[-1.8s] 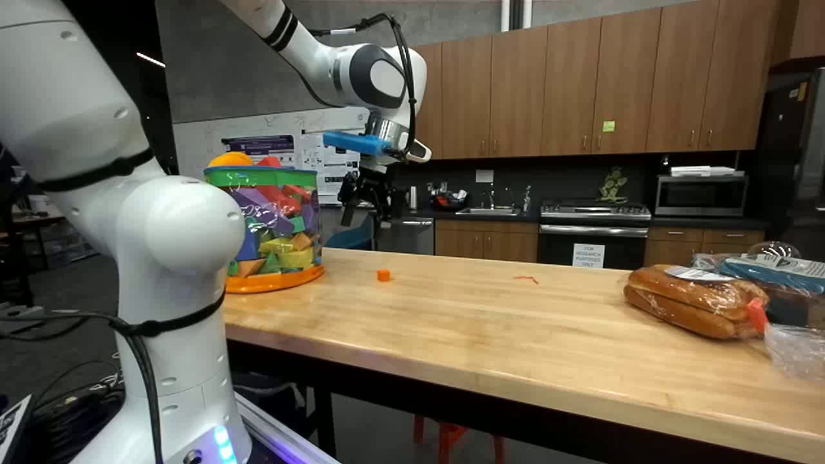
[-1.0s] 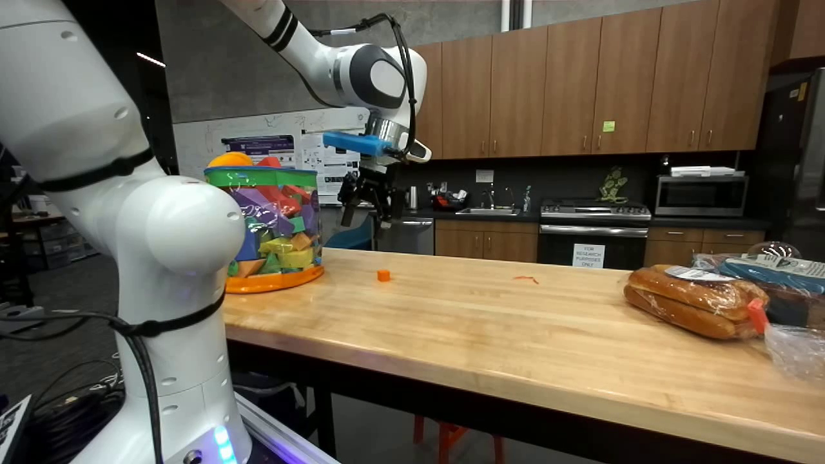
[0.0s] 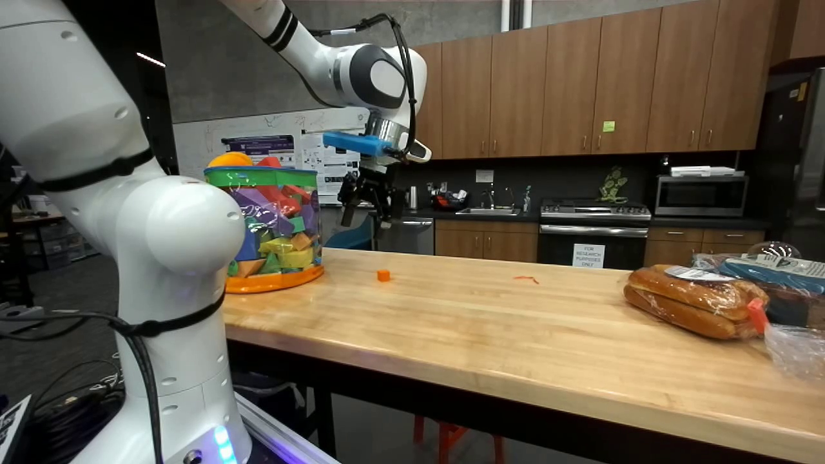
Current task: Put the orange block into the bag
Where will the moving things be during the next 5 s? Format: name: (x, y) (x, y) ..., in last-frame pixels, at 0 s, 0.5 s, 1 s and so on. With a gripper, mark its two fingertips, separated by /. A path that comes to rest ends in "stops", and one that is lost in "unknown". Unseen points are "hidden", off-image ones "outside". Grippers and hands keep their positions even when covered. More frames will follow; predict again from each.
gripper: (376, 240)/(346, 228) (383, 240)/(352, 228) (431, 227)/(395, 225) (427, 215)/(390, 220) (399, 208)/(364, 217) (390, 206)/(357, 216) (412, 210)/(379, 221) (405, 229)/(373, 236) (386, 241)/(355, 247) (393, 247)/(362, 252) (391, 257)/(361, 261)

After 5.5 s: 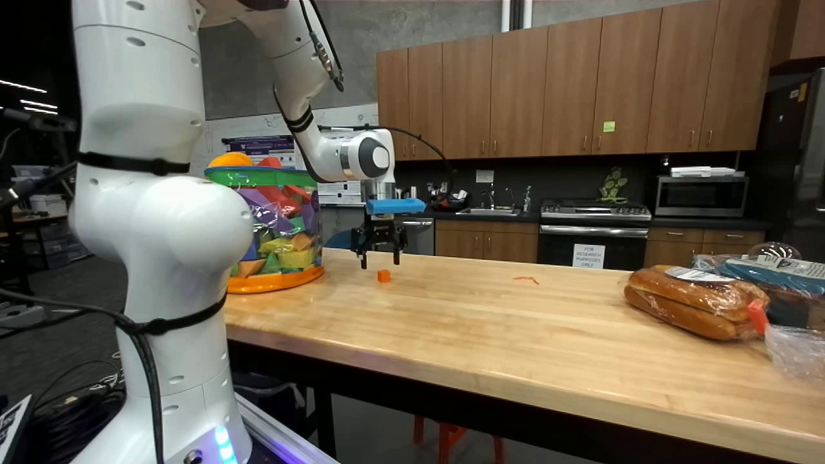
orange block: (384, 276) (385, 276) (385, 276) (386, 276) (389, 270) (384, 238) (365, 191) (340, 152) (308, 138) (293, 149) (293, 156)
gripper: (395, 265)/(366, 269) (396, 269)/(367, 273) (400, 275)/(370, 280) (397, 277)/(381, 280) (394, 277)/(385, 279) (389, 242)/(379, 243) (374, 194)/(363, 196) (347, 151)/(337, 155) (312, 139)/(304, 143) (296, 157)/(287, 160) (302, 161)/(291, 164)

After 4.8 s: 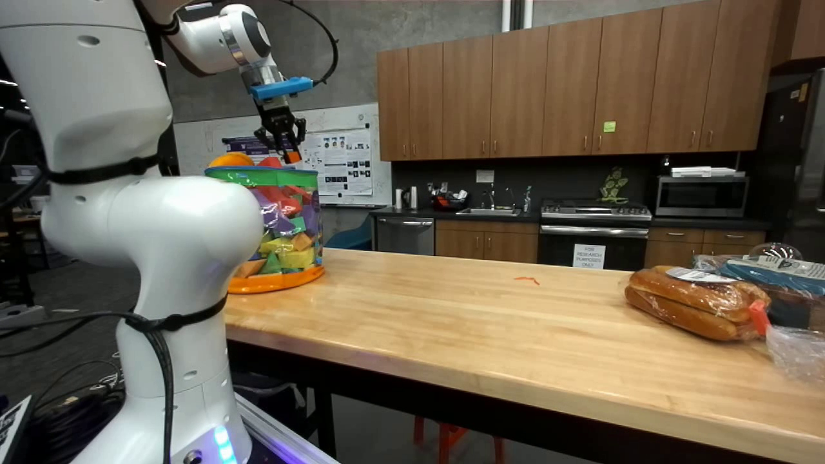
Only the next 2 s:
gripper: (299, 161)/(290, 164) (304, 159)/(287, 165) (305, 159)/(287, 165) (329, 154)/(299, 165) (347, 160)/(315, 169)

